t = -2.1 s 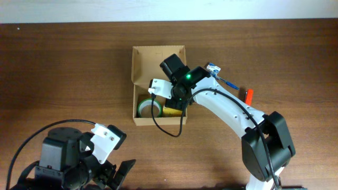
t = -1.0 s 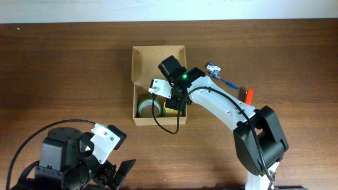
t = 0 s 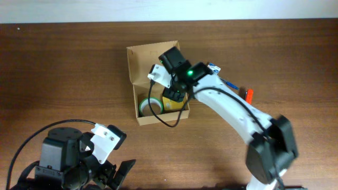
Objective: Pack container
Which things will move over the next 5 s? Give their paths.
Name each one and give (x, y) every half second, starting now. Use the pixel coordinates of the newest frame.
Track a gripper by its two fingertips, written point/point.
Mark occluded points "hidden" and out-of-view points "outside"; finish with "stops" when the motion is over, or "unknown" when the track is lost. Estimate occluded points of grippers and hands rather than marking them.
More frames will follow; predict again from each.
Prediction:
orange stapler: (247, 102) (247, 102) (247, 102) (247, 102) (247, 102) (247, 102) (247, 102) (247, 102) (246, 101) (246, 102) (248, 90)
robot's right gripper: (168, 94)/(175, 79) (174, 107)/(186, 95) (175, 108)/(189, 100) (210, 93)/(229, 86) (250, 85)/(270, 85) (245, 92)/(262, 94) (238, 97)/(254, 100) (237, 104)/(249, 107) (239, 105)/(246, 106) (242, 107)/(245, 108) (247, 93)/(250, 93)

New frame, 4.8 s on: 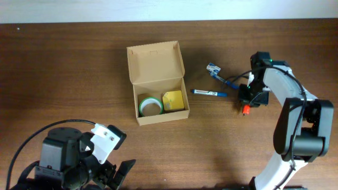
orange stapler: (248, 101) (249, 77) (198, 70) (178, 91) (171, 104) (171, 107) (173, 108) (174, 108) hidden (177, 107) (177, 107)
robot's right gripper: (244, 105)/(247, 106) (243, 78)/(247, 78) (194, 76)/(196, 74) (171, 93)/(171, 90) (172, 108)/(172, 105) (172, 111)/(172, 108) (176, 110)/(176, 108) (176, 114)/(175, 105) (175, 115)/(173, 103) (171, 107)/(170, 93) (171, 108)/(174, 95)

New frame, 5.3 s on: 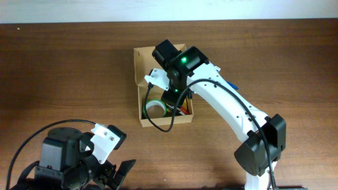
robot's right gripper: (170, 105)/(176, 92) (170, 103)/(178, 91) (183, 91)/(194, 81) (216, 65)/(231, 60) (207, 51)/(231, 50) (205, 55)/(226, 65) (207, 51)/(224, 66) (205, 58)/(222, 71) (207, 60)/(221, 72) (207, 62)/(221, 73) (208, 65)/(220, 74)

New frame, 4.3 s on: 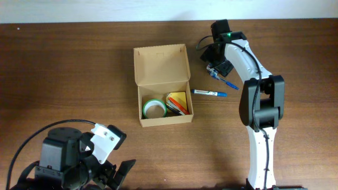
robot's right gripper: (207, 61)/(221, 73) (207, 64)/(221, 75) (209, 66)/(219, 73) (211, 70)/(220, 75) (215, 51)/(227, 55) (184, 46)/(198, 47) (180, 48)/(193, 48) (164, 72)/(177, 69) (165, 95)/(178, 92) (157, 99)/(169, 95) (153, 97)/(166, 94)

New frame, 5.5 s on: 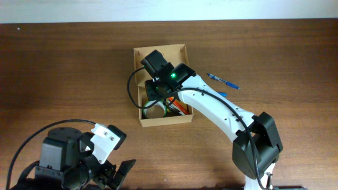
robot's right gripper: (149, 93)/(161, 91) (149, 100)/(161, 98) (143, 110)/(155, 108) (142, 111)/(158, 108) (148, 111)/(164, 108) (163, 74)/(182, 73) (213, 53)/(232, 54) (221, 63)/(238, 56) (216, 76)/(230, 68) (214, 84)/(226, 77) (213, 83)/(223, 77)

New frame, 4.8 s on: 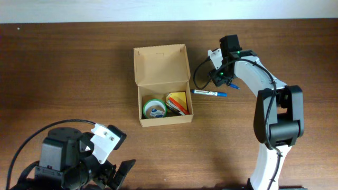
blue ballpoint pen: (223, 81) (221, 83) (222, 77) (221, 67) (204, 58) (183, 79) (175, 93) (171, 88) (168, 87) (167, 90) (164, 94)
robot's right gripper: (214, 81)/(224, 75) (214, 82)/(219, 79) (217, 82)/(217, 81) (220, 60)/(221, 60) (198, 53)/(198, 52) (172, 88)/(172, 87) (168, 93)/(168, 93) (164, 87)/(164, 87) (160, 87)/(160, 86) (159, 92)/(159, 92) (157, 94)/(156, 88)

